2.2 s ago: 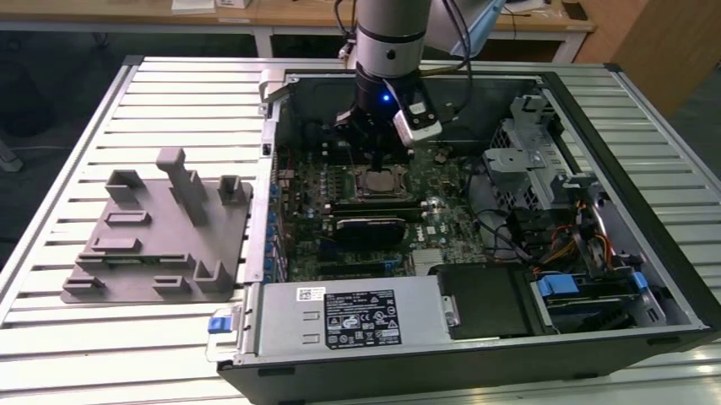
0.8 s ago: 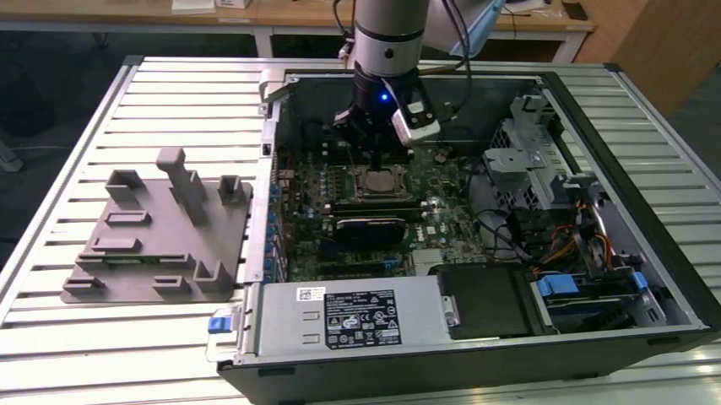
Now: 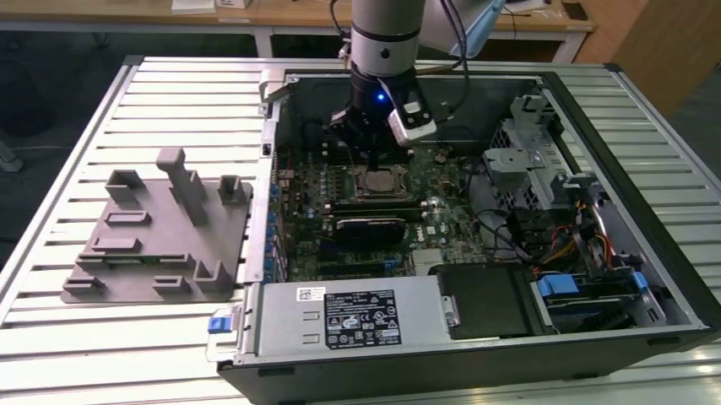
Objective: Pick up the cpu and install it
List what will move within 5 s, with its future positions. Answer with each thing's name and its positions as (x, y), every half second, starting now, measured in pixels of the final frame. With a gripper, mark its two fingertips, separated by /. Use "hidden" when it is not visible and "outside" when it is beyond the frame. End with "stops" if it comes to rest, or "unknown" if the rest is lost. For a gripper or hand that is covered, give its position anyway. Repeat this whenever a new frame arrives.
gripper: (372, 172)/(372, 172) (370, 172)/(369, 172) (367, 172)/(366, 172) (362, 172)/(362, 172) (357, 172)/(356, 172) (352, 172)/(351, 172) (347, 173)/(347, 172) (344, 173)/(344, 173) (342, 171)/(341, 171) (341, 168)/(341, 168) (342, 164)/(342, 164)

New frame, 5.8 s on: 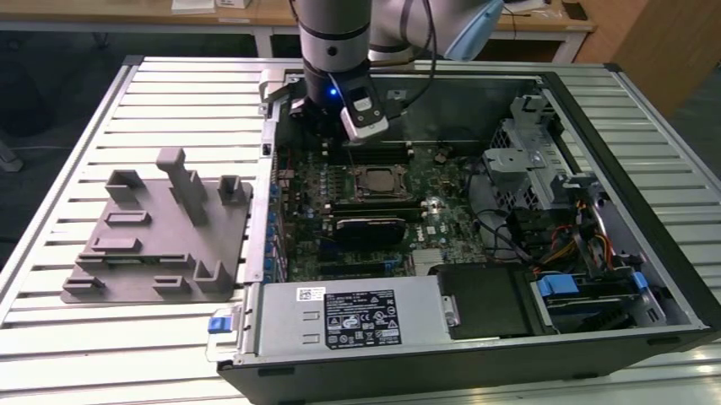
metal CPU socket locking lever: (350, 155) (350, 155) (350, 155) (350, 155) (352, 155) (359, 155) (372, 158) stops
gripper: (339, 157)/(339, 157) (336, 152)/(336, 152) (336, 148)/(335, 148) (336, 147)/(336, 147) (342, 147)/(342, 147) (352, 147)/(351, 147) (362, 147)/(362, 147) (372, 147)/(372, 147) (379, 147)/(379, 147) stops

